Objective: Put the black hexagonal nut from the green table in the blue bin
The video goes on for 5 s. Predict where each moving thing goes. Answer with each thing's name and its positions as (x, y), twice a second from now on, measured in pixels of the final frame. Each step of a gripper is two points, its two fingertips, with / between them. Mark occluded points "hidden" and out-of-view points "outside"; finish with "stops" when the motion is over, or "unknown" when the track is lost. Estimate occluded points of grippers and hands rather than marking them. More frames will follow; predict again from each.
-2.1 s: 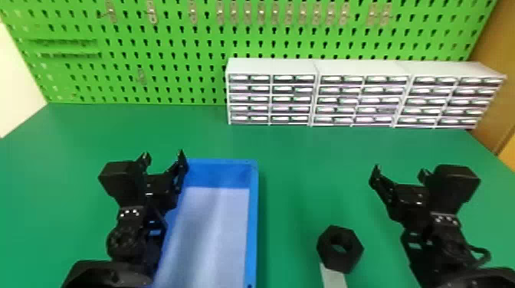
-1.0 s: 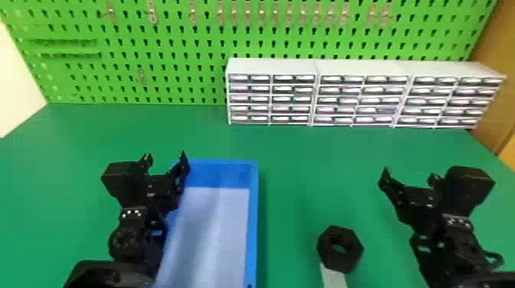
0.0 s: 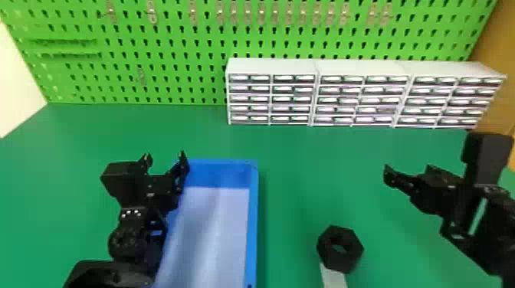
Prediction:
robot's right gripper: (386, 168)/(424, 168) (374, 185)/(407, 184) (365, 197)/(395, 194) (358, 207)/(387, 202) (352, 217)/(380, 211) (349, 222)/(376, 215) (346, 228)/(373, 220) (344, 231)/(371, 222) stops

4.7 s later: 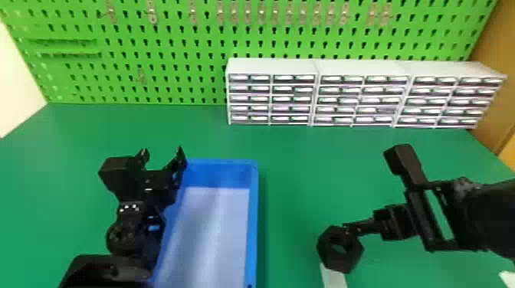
black hexagonal nut: (340, 249) (340, 249) (340, 249) (340, 249) (340, 249) (345, 249) (347, 246) (348, 242) (349, 238) (348, 223) (348, 195)
robot's right gripper: (344, 229)/(372, 221) (340, 235)/(367, 227) (336, 239)/(362, 230) (336, 238)/(361, 229) (342, 240)/(365, 230) (347, 245)/(369, 234) (348, 248)/(360, 241) (346, 241)/(353, 237) (346, 235)/(352, 232) (344, 220)/(350, 218) (344, 190)/(351, 189)

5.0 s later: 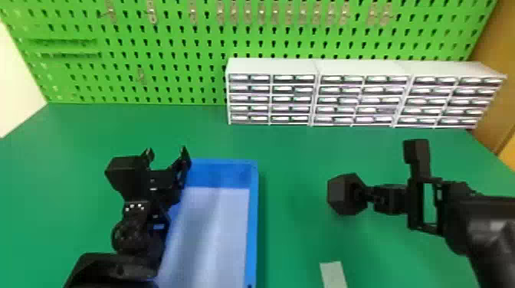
black hexagonal nut: (348, 195) (342, 172) (321, 158) (290, 171) (258, 184) (227, 197) (216, 213) (200, 203) (199, 198) (197, 194) (196, 189)
robot's left gripper: (153, 149)/(183, 147) (153, 150)/(183, 148) (150, 149)/(180, 146) (147, 149)/(177, 146) (145, 149)/(175, 145) stops
robot's right gripper: (344, 190)/(351, 189) (341, 167)/(348, 166) (319, 153)/(327, 151) (289, 158)/(297, 155) (255, 170)/(262, 167) (225, 191)/(233, 186) (214, 207)/(221, 202) (212, 217)/(233, 202) (230, 201)/(254, 187) (283, 156)/(308, 150) (321, 137)/(351, 136)

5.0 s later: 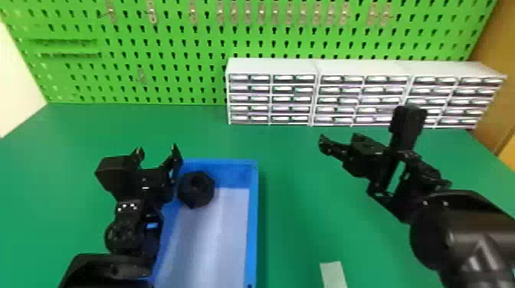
robot's right gripper: (321, 137)/(351, 136) (363, 136)/(400, 138) (374, 152)/(415, 155) (364, 155)/(405, 157) stops

